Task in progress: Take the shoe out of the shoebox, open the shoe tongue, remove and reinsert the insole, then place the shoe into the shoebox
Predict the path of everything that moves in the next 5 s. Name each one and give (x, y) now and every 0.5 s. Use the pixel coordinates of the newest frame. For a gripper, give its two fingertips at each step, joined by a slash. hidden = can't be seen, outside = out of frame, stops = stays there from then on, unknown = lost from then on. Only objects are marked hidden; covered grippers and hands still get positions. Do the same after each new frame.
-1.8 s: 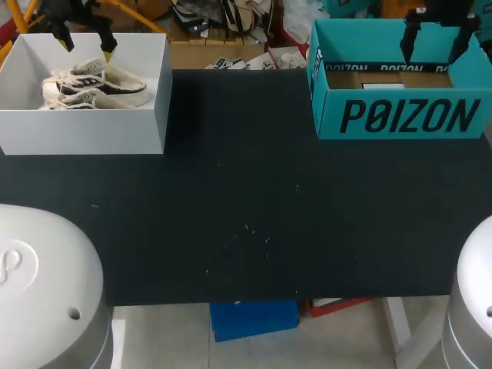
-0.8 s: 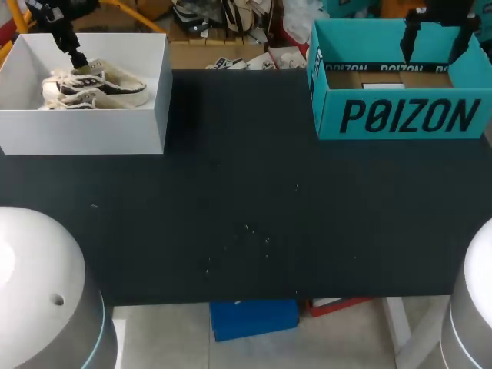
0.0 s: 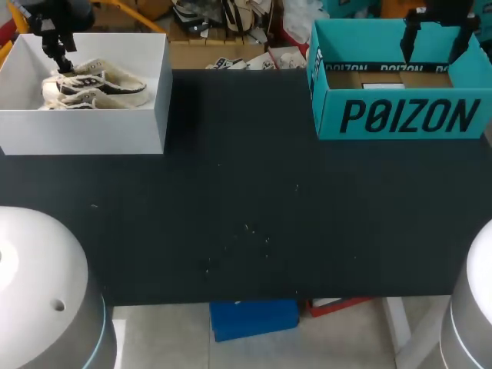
black and white canvas shoe: (87, 112) (87, 112) (87, 112) (87, 112) (87, 112) (89, 112) (96, 87) (104, 56) (139, 77) (192, 132) (224, 171)
robot's left gripper: (73, 51)/(73, 74) (84, 70)/(84, 84) (88, 83)/(89, 96) (91, 96)/(92, 107) (91, 102)/(92, 112) (93, 108)/(93, 108) (88, 80)/(87, 81) (98, 39)/(98, 40) (129, 47)/(129, 48) (190, 111)/(189, 112) (224, 158)/(224, 159)

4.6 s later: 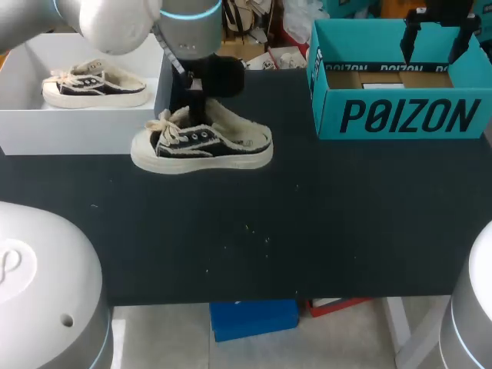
black and white canvas shoe: (202, 143) (230, 178) (231, 194) (231, 198) stops
robot's left gripper: (200, 125)/(200, 126) (229, 164)/(229, 165) (232, 186)/(232, 187) (244, 165)/(242, 182) (223, 133)/(221, 163) (191, 129)/(187, 160) stops
robot's right gripper: (408, 63)/(447, 62) (408, 63)/(447, 62) (408, 63)/(447, 62) (408, 63)/(447, 62) (408, 63)/(447, 62) (408, 63)/(447, 62) (408, 63)/(447, 62) (379, 93)/(414, 78) (361, 117)/(382, 90) (359, 136)/(363, 105) (349, 154)/(342, 121)

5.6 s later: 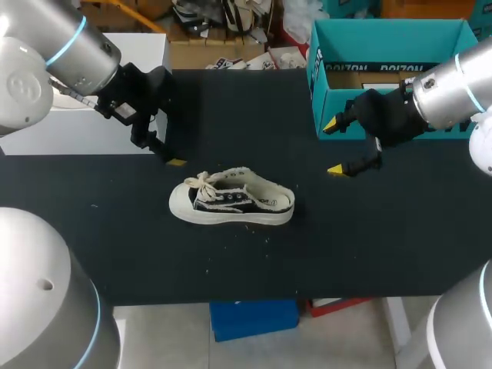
robot's left gripper: (189, 131)/(185, 162) (189, 131)/(185, 161) (189, 131)/(185, 161) (189, 131)/(185, 161) (189, 131)/(185, 161) (189, 131)/(185, 161) (189, 131)/(185, 161) (202, 137)/(206, 168) (204, 138)/(212, 167) (219, 159)/(244, 176) (215, 168)/(249, 172)
robot's right gripper: (328, 171)/(325, 136) (313, 186)/(311, 151) (290, 201)/(291, 168) (275, 215)/(277, 183) (272, 219)/(274, 188) (270, 222)/(272, 191) stops

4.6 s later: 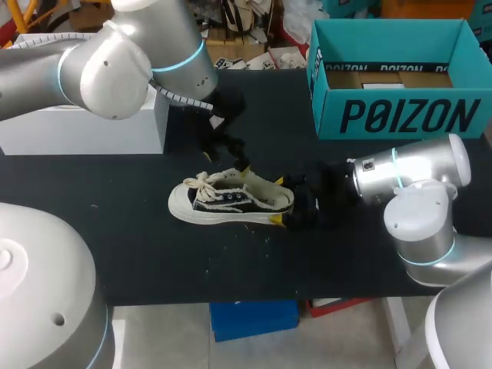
robot's left gripper: (219, 161)/(246, 175) (215, 167)/(251, 170) (217, 163)/(255, 167) (218, 169)/(257, 178) (222, 173)/(259, 185) (217, 183)/(253, 197) (218, 183)/(252, 200) (226, 189)/(242, 197) (239, 190)/(240, 191) (238, 175)/(239, 175) (220, 173)/(220, 173)

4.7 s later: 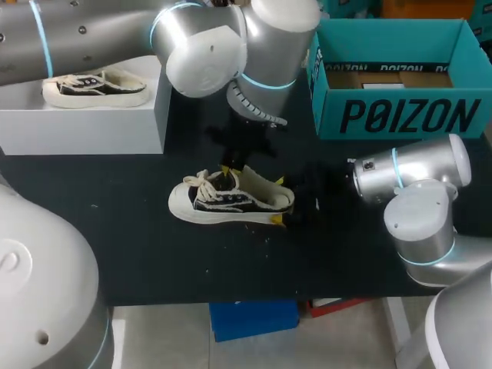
robot's left gripper: (231, 173)/(232, 174) (212, 173)/(213, 173) (199, 173)/(199, 173) (188, 175)/(189, 175) (184, 184)/(184, 184) (188, 172)/(204, 174) (204, 147)/(234, 160) (240, 143)/(244, 148) (243, 155)/(243, 155) (244, 169)/(244, 169) (238, 174)/(238, 174)

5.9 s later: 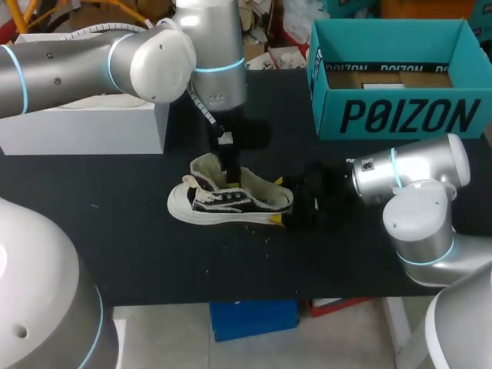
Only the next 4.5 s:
robot's left gripper: (238, 193)/(238, 193) (237, 205)/(237, 205) (238, 206)/(238, 206) (238, 206)/(238, 206) (239, 216)/(239, 216) (241, 218)/(241, 218) (242, 216)/(243, 220) (238, 214)/(240, 221) (238, 211)/(239, 218) (237, 207)/(238, 215)

